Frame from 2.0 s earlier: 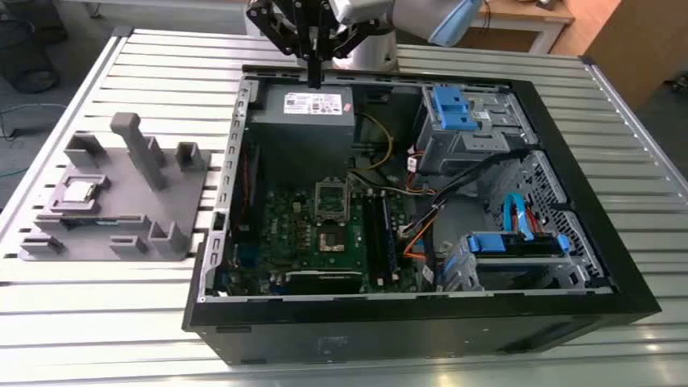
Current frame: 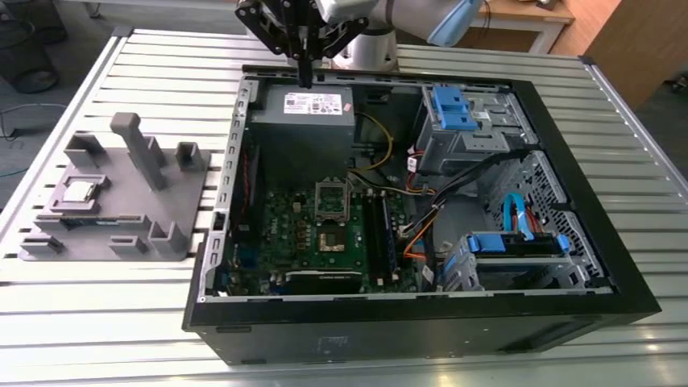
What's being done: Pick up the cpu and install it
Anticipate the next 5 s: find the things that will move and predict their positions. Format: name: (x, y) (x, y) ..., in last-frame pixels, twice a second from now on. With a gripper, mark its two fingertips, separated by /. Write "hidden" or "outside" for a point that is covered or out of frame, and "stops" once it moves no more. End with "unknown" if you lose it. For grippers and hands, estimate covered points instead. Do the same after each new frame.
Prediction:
gripper: (307, 95)/(307, 95) (302, 95)/(302, 95) (298, 95)/(297, 95) (293, 95)/(292, 95) (291, 95)/(290, 95) (290, 95)/(290, 95) (288, 95)/(287, 95) (287, 95)/(286, 95) (284, 96)/(284, 96) (281, 96)/(280, 96) (277, 96)/(276, 96)

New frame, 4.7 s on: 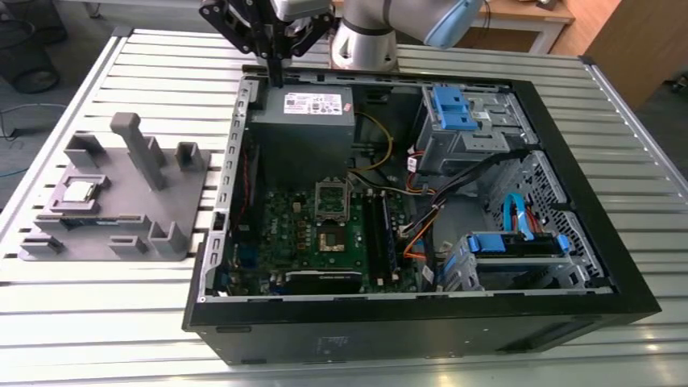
gripper: (279, 96)/(279, 96) (276, 96)/(275, 96) (275, 96)/(274, 96) (274, 96)/(273, 96) (271, 96)/(271, 96) (267, 96)/(267, 96) (263, 96)/(263, 96) (259, 96)/(258, 96) (255, 96)/(254, 96) (250, 96)/(249, 96) (244, 97)/(244, 97)

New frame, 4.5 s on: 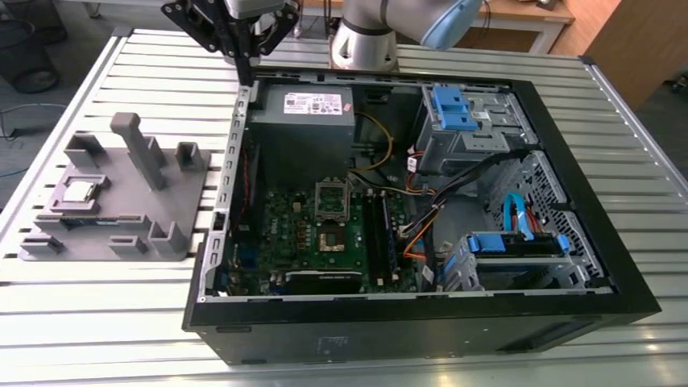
gripper: (250, 96)/(249, 96) (244, 97)/(244, 97) (239, 97)/(238, 97) (234, 97)/(233, 97) (228, 97)/(228, 97) (222, 97)/(222, 97) (218, 97)/(217, 97) (213, 97)/(212, 97) (208, 97)/(207, 97) (198, 97)/(198, 97) (193, 98)/(192, 98)

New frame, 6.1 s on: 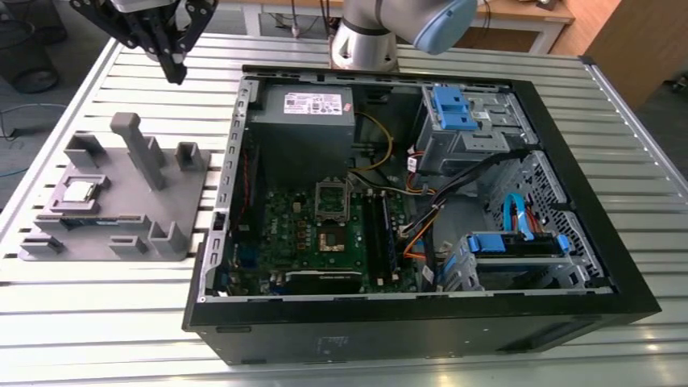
gripper: (180, 98)/(179, 98) (174, 98)/(174, 98) (169, 98)/(168, 98) (163, 98)/(162, 98) (155, 98)/(155, 98) (148, 99)/(147, 99) (140, 99)/(139, 99) (131, 99)/(131, 99) (123, 100)/(123, 100) (117, 100)/(116, 100) (115, 100)/(114, 100)

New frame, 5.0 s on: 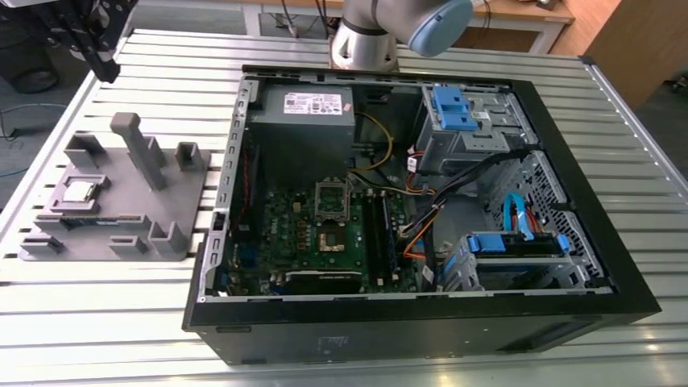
gripper: (115, 100)/(114, 100) (113, 100)/(113, 100) (113, 102)/(113, 102) (111, 104)/(111, 104) (106, 107)/(106, 107) (102, 110)/(102, 110) (98, 113)/(98, 113) (94, 116)/(94, 116) (91, 119)/(91, 119) (88, 122)/(88, 122) (85, 124)/(85, 124)

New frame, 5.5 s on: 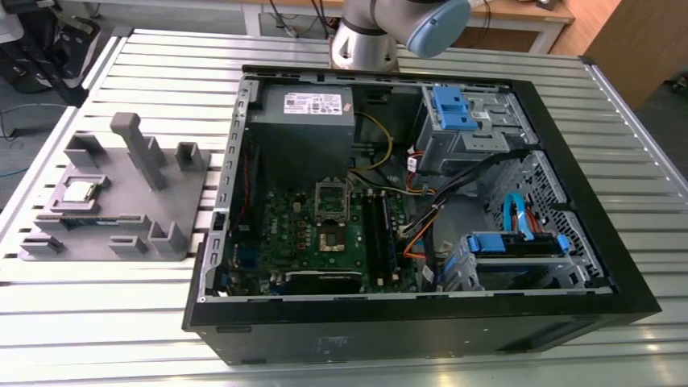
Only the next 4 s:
gripper: (84, 126)/(84, 126) (84, 127)/(84, 127) (82, 127)/(82, 127) (79, 128)/(79, 128) (75, 129)/(75, 129) stops

